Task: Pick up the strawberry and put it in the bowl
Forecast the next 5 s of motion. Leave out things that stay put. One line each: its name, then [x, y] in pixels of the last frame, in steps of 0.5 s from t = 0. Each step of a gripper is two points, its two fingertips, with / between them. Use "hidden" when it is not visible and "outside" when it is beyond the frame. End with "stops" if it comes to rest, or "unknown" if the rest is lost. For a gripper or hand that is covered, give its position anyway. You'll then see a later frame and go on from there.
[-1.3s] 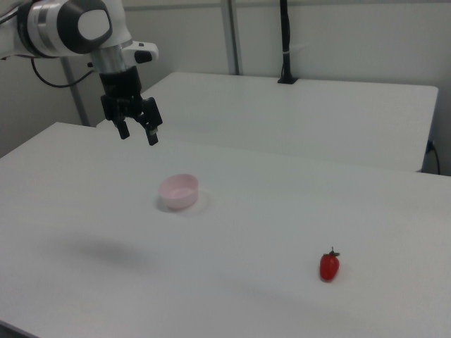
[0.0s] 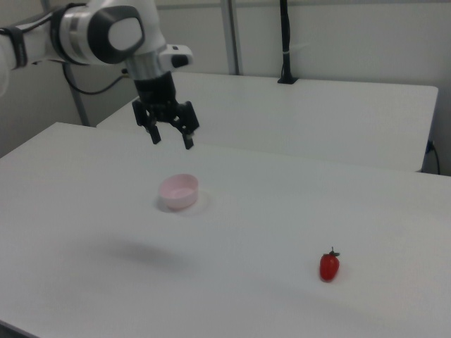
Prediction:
red strawberry: [329, 266] [329, 266] [329, 265] [327, 259] [325, 254] [299, 229] [235, 185] [193, 179] [178, 188] [174, 191] [173, 193]
gripper: [191, 148]/[161, 144] [257, 184]/[223, 180] [309, 226]/[275, 218] [342, 261]/[308, 252] [341, 273]/[313, 265] [325, 236]/[308, 233] [241, 185]/[227, 184] [199, 186]/[187, 184] [187, 195]/[175, 193] [186, 197]/[168, 194] [175, 168]/[150, 163]

